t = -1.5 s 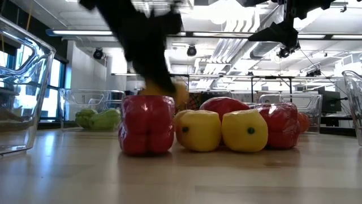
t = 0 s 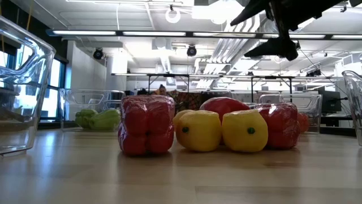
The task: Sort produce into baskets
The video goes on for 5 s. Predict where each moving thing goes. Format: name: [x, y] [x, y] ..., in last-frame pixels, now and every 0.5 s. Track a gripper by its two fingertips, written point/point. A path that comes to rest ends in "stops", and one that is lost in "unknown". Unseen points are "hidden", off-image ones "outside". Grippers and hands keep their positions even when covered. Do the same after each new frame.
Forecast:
yellow lemon: [190, 125] [190, 125] [190, 125] [187, 122] [152, 92] [29, 10] hidden hidden hidden hidden hidden
red bell pepper: [225, 120] [229, 120] [232, 120] [238, 120] [248, 120] stops
red bell pepper: [274, 126] [279, 126] [284, 126] [290, 126] [297, 126] stops
robot's left gripper: outside [28, 10]/outside [80, 19]/outside [106, 8]/outside outside outside stops
robot's right gripper: [230, 27]/[243, 56] [190, 33]/[204, 64] [190, 93]/[195, 97] [186, 129]/[189, 125] [143, 81]/[150, 87] outside/[22, 11] outside outside/[30, 10] [179, 24]/[160, 53] [204, 34]/[196, 65] [208, 113]/[188, 113]

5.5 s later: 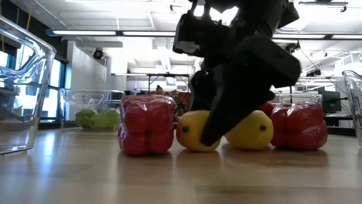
yellow lemon: [199, 131] [135, 84] [71, 37] [19, 11] [9, 66] [0, 121] [1, 122] stops
yellow lemon: [248, 130] [249, 130] [250, 130] [251, 130] [251, 130] [251, 130] [251, 130] [251, 130] [244, 125] [226, 113] [112, 26]
robot's right gripper: [203, 145]/[188, 136] [193, 78]/[192, 75] [89, 3]/[103, 31] outside outside outside/[56, 22] [210, 45]/[198, 66] [267, 85]/[254, 99] [255, 137]/[248, 129] [232, 131]/[230, 127] outside/[106, 2]

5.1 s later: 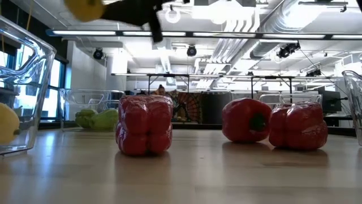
yellow lemon: [84, 5] [38, 70] [3, 123] stops
red bell pepper: [145, 125] [145, 125] [145, 125] [145, 125] [145, 125] [145, 125] [146, 125] [151, 120] [212, 95] [303, 77] [360, 123]
robot's right gripper: outside/[88, 8] outside outside [140, 15]/[139, 50] outside/[165, 61] [142, 54]/[186, 86] [116, 107]/[174, 124] [122, 142]/[179, 148] [177, 65]/[186, 67] [310, 53]/[317, 56] outside

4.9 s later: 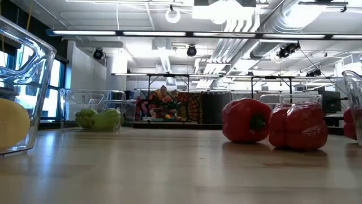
red bell pepper: [360, 122] [360, 123] [355, 124] [334, 125] [283, 125] stops
robot's right gripper: outside [353, 80]/outside [351, 106]/outside [320, 115]/[328, 116] [260, 81]/[264, 85] [230, 32]/[231, 35] [245, 45]/[246, 47] [253, 43]/[255, 52] [278, 69]/[274, 70] [288, 58]/[268, 71] [288, 92]/[264, 99]

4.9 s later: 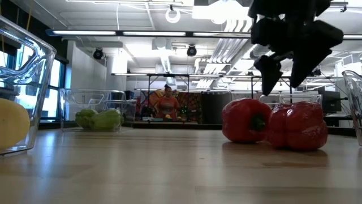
red bell pepper: [284, 125] [284, 125] [284, 125] [283, 124] [277, 104] [271, 84] hidden hidden hidden hidden hidden
robot's right gripper: [291, 89]/[266, 96] [293, 113]/[271, 117] [287, 114]/[270, 120] [286, 132]/[266, 129] [279, 130]/[269, 130] [284, 52]/[278, 69] outside outside outside outside outside

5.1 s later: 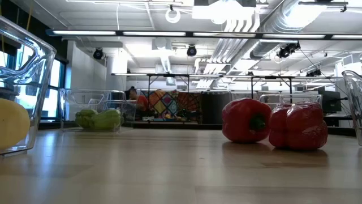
red bell pepper: [247, 120] [247, 120] [251, 117] [274, 88] [337, 3] hidden hidden [349, 0] hidden hidden hidden
robot's right gripper: outside [216, 53]/[247, 73] [225, 124]/[261, 128] [230, 101]/[254, 106] outside outside outside outside outside outside outside

